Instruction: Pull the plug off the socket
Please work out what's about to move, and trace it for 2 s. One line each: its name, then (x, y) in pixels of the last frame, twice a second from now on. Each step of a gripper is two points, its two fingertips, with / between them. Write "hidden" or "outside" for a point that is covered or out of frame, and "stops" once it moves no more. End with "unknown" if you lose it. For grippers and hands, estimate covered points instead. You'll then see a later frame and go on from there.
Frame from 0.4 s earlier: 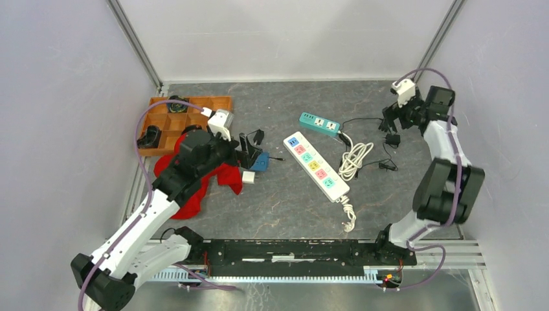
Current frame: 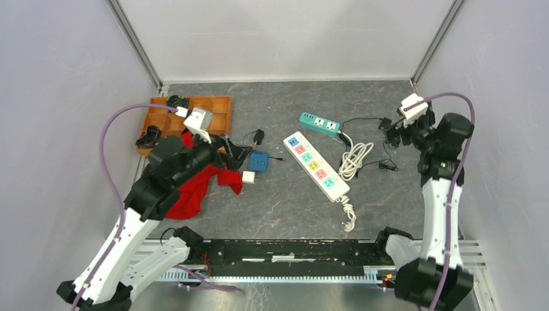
robot's left gripper: (230, 138)/(251, 147) (221, 139)/(242, 148) (218, 141)/(240, 151) stops
robot's right gripper: (382, 127)/(407, 110) (381, 132)/(411, 117) (378, 135)/(409, 120) stops

